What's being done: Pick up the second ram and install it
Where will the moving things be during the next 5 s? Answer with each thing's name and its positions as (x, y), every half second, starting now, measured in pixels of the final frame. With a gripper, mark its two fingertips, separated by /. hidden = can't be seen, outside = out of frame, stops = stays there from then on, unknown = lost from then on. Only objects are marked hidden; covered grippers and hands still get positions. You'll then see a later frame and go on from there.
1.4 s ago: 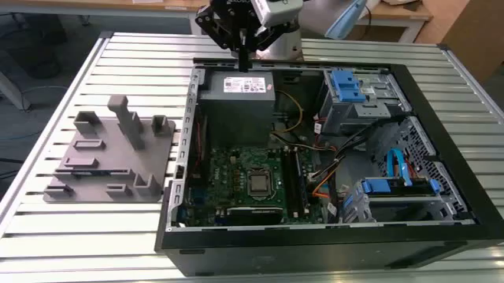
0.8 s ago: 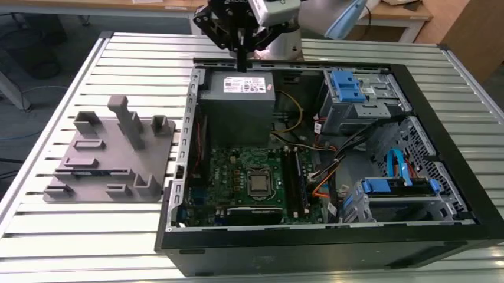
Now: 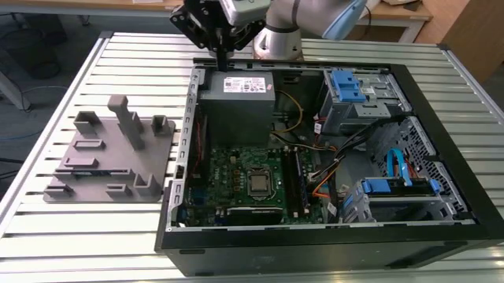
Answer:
gripper: (222, 69)/(221, 69) (210, 69)/(209, 69) (199, 69)/(198, 69) (191, 69)/(191, 69) (185, 69)/(185, 69) (178, 69)/(178, 69) (166, 69)/(166, 69) (152, 69)/(152, 69) (138, 69)/(137, 69) (126, 69)/(126, 69) (117, 69)/(116, 68)

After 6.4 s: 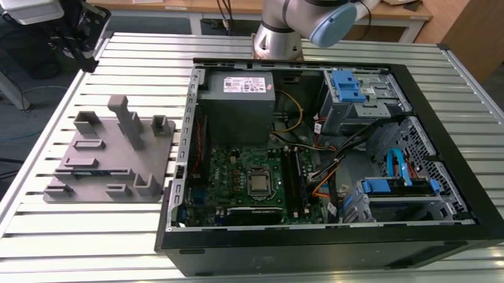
gripper: (92, 69)/(92, 69) (83, 70)/(82, 70) (70, 72)/(70, 72) (59, 75)/(58, 75) (54, 80)/(54, 80) (56, 84)/(56, 84) (56, 84)/(56, 84) (57, 86)/(56, 86) (60, 90)/(60, 90) (63, 94)/(63, 94) (66, 98)/(65, 98)

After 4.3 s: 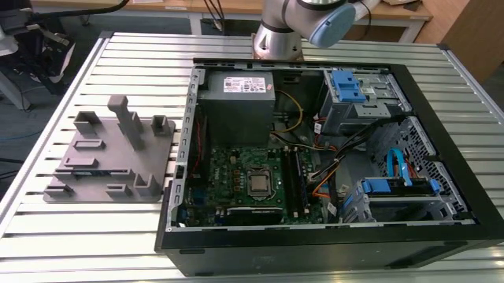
gripper: (62, 92)/(62, 92) (65, 96)/(64, 96) (67, 100)/(67, 100) (69, 103)/(69, 103) (71, 105)/(71, 105) (73, 108)/(73, 108) (75, 111)/(75, 111) (77, 113)/(76, 113) (78, 115)/(77, 115) stops

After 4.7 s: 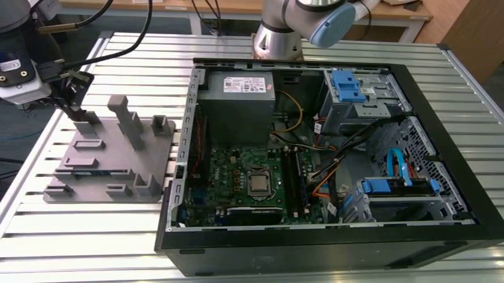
gripper: (79, 117)/(79, 117) (80, 118)/(80, 118) (80, 119)/(80, 119) (81, 120)/(81, 120) (82, 121)/(81, 121) (82, 122)/(82, 122) (83, 123)/(82, 123) (84, 126)/(83, 126) (85, 129)/(85, 129) (87, 131)/(87, 131) (88, 133)/(88, 133)

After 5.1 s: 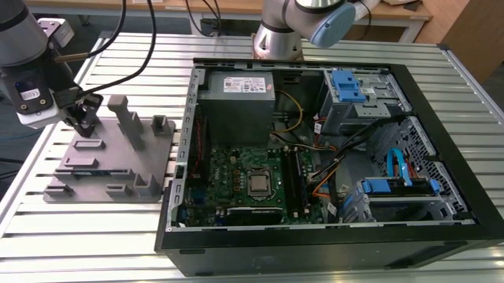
gripper: (88, 133)/(88, 133) (89, 134)/(88, 134) (89, 135)/(89, 135) (90, 136)/(90, 136) (91, 137)/(90, 137) (93, 138)/(93, 138) (95, 141)/(94, 141) (93, 150)/(93, 150) (97, 154)/(97, 154) (99, 156)/(99, 156) (99, 159)/(99, 159)

